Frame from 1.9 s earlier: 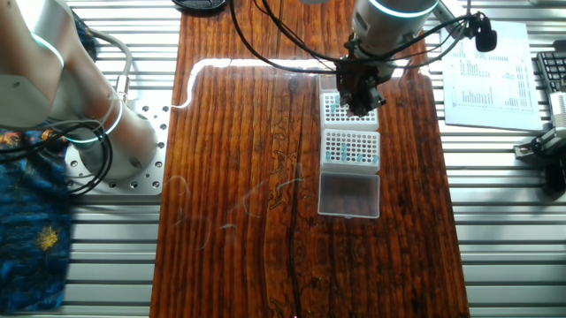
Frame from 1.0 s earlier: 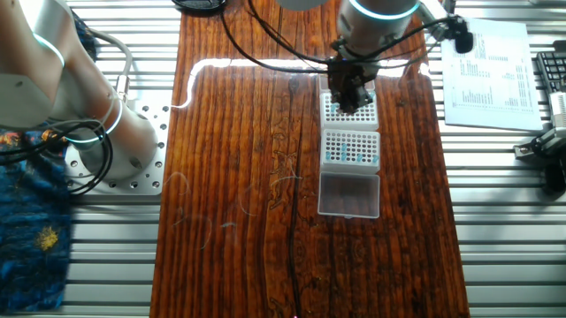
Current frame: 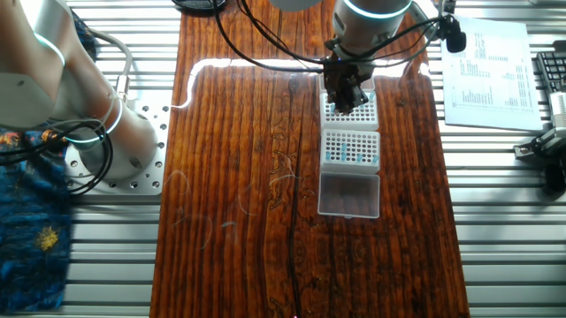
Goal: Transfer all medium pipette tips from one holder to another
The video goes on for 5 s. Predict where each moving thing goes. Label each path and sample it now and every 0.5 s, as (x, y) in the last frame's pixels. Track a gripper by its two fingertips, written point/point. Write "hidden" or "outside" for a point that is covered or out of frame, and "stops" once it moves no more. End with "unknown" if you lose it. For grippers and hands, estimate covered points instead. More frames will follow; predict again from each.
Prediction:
blue pipette tip: (333, 109) (333, 109) (333, 109) (334, 107) (340, 101) (347, 95) (357, 114) (362, 127) (363, 136) (363, 141) (363, 143)
gripper: (334, 104)/(338, 111) (333, 106)/(337, 113) (333, 105)/(337, 113) (335, 108)/(336, 109) (338, 101)/(339, 103) (354, 90)/(355, 92) (364, 109)/(366, 111) (368, 127)/(369, 128) (367, 132)/(369, 133) stops

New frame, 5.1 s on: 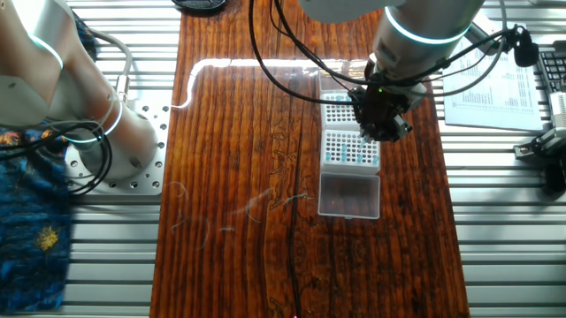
gripper: (366, 136)/(368, 138) (368, 136)/(370, 138) (372, 137)/(374, 138) (372, 138)/(373, 140) (371, 140)/(373, 141) (372, 141)/(373, 142) (372, 138)/(373, 139) (378, 137)/(380, 139) stops

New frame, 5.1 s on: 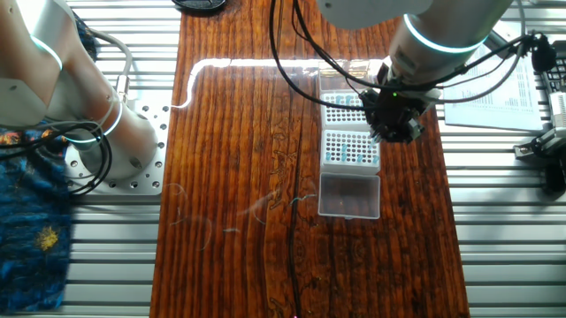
gripper: (377, 137)/(378, 139) (376, 138)/(378, 139) (373, 139)/(375, 141) (372, 138)/(375, 142) (370, 137)/(377, 144) (372, 137)/(376, 142) (375, 126)/(375, 126) (365, 105)/(365, 105) (356, 99)/(356, 99) (355, 93)/(355, 93) (352, 92)/(354, 96)

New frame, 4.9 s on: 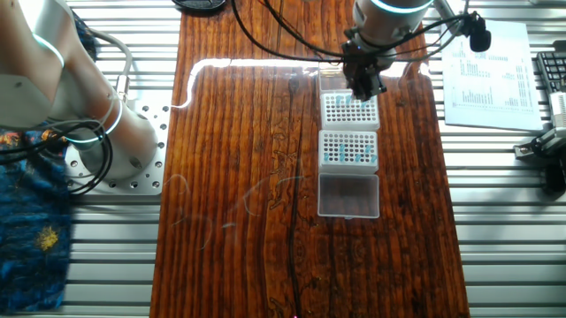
blue pipette tip: (348, 101) (348, 101) (348, 101) (348, 101) (348, 99) (350, 95) (354, 87) (354, 88) (353, 102) (341, 117) (338, 121)
gripper: (353, 92)/(354, 94) (348, 95)/(352, 102) (347, 96)/(351, 103) (348, 97)/(351, 104) (349, 99)/(350, 101) (351, 91)/(352, 93) (358, 79)/(359, 80) (356, 78)/(358, 79) (350, 102)/(351, 103) (344, 110)/(345, 112) (339, 115)/(340, 117)

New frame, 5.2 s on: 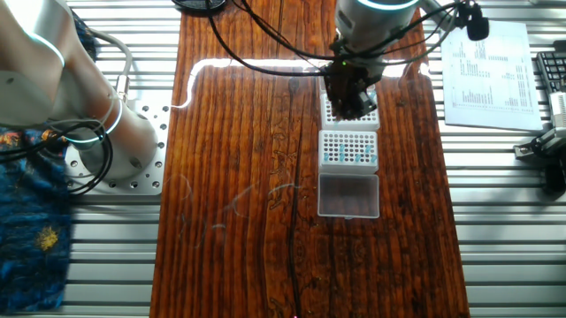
blue pipette tip: (337, 123) (332, 128) (333, 129) (333, 129) (333, 131) stops
gripper: (338, 116)/(339, 118) (334, 120)/(336, 121) (334, 120)/(336, 122) (335, 120)/(336, 122) (335, 122)/(336, 124) (333, 122)/(337, 126) (342, 117)/(348, 124) (360, 104)/(365, 111) (371, 103)/(377, 110) (368, 100)/(373, 107) (367, 99)/(372, 106)

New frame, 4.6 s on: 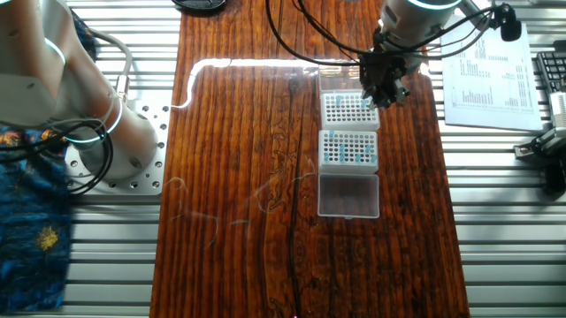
blue pipette tip: (363, 104) (363, 104) (364, 103) (365, 102) (366, 101) (369, 95) (368, 102) (363, 116) (358, 123) (355, 126) (353, 129)
gripper: (368, 100)/(373, 107) (366, 99)/(371, 106) (366, 101)/(370, 108) (367, 103)/(369, 105) (370, 98)/(371, 99) (372, 86)/(374, 88) (376, 93)/(377, 95) (364, 112)/(366, 114) (363, 117)/(365, 119) (360, 120)/(362, 122) (359, 121)/(360, 123)

